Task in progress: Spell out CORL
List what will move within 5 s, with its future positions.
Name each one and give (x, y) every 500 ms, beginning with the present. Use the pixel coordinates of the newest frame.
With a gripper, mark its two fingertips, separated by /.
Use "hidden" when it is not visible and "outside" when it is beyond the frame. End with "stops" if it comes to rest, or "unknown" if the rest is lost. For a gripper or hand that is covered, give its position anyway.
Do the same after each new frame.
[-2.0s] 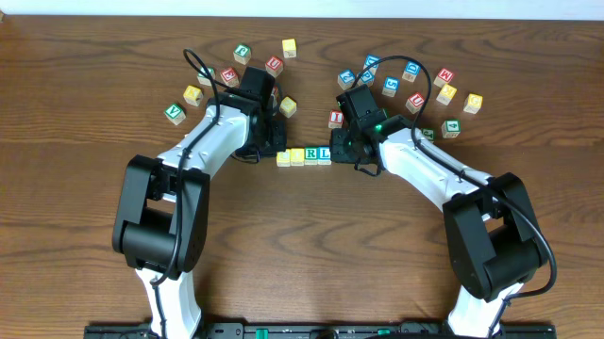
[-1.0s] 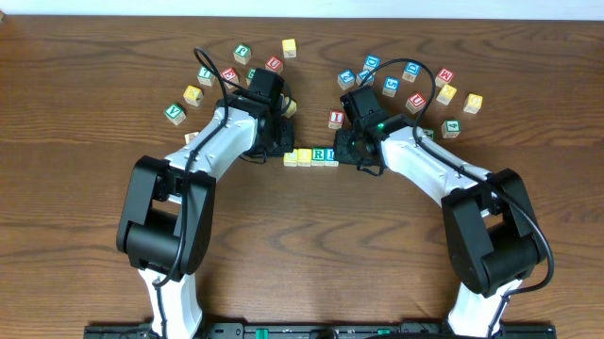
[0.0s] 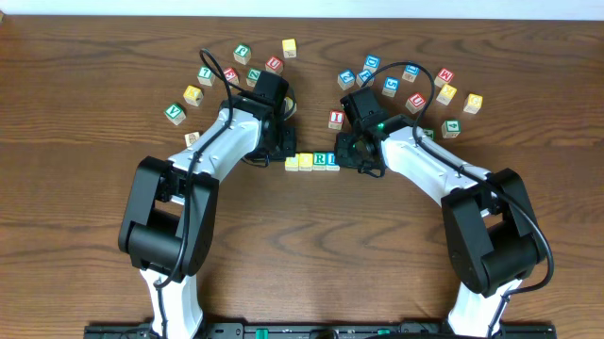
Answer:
robot's left gripper: (283, 153)/(284, 153) (282, 156)/(284, 156) (281, 160)/(282, 160) (281, 159)/(283, 159) (272, 150)/(274, 150) (237, 126)/(239, 126) (186, 114)/(196, 113) (165, 118)/(194, 113) (157, 118)/(202, 113) stops
robot's right gripper: (341, 157)/(349, 158) (341, 161)/(348, 162) (340, 162)/(347, 163) (340, 162)/(348, 163) (356, 154)/(364, 156) (357, 141)/(371, 142) (367, 130)/(388, 132) (372, 128)/(406, 130) (367, 128)/(410, 130) stops

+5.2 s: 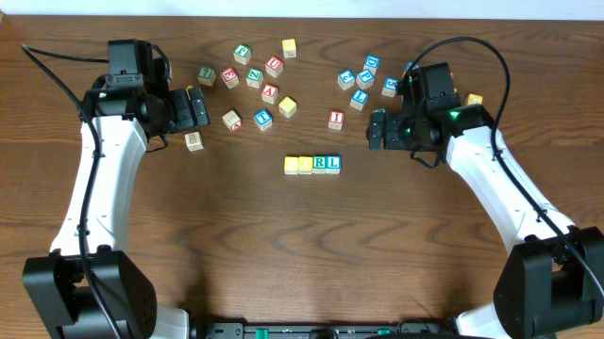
robot's left gripper: (157, 119)/(202, 113) (157, 118)/(203, 113) (157, 118)/(202, 113) (157, 119)/(203, 113) (157, 119)/(203, 113) (157, 119)/(203, 113) (157, 119)/(203, 113) (157, 119)/(203, 113) (142, 117)/(192, 112) (123, 148)/(179, 143) (135, 186)/(189, 182)
robot's right gripper: (368, 133)/(411, 135) (382, 109)/(429, 111) (438, 94)/(493, 100) (456, 165)/(508, 170) (447, 184)/(497, 188) (443, 189)/(491, 193) stops

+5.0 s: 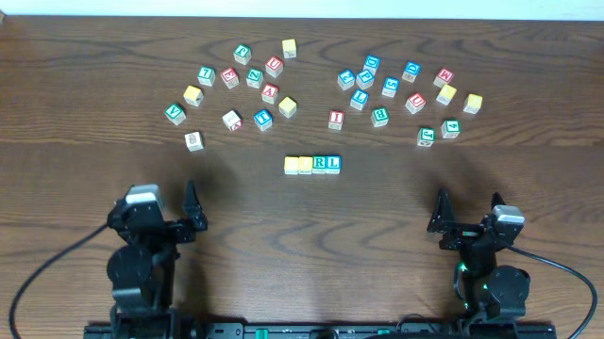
robot's left gripper: (135, 186)/(189, 182) (141, 195)/(193, 191) (141, 194)/(193, 190) (142, 195)/(194, 191) stops

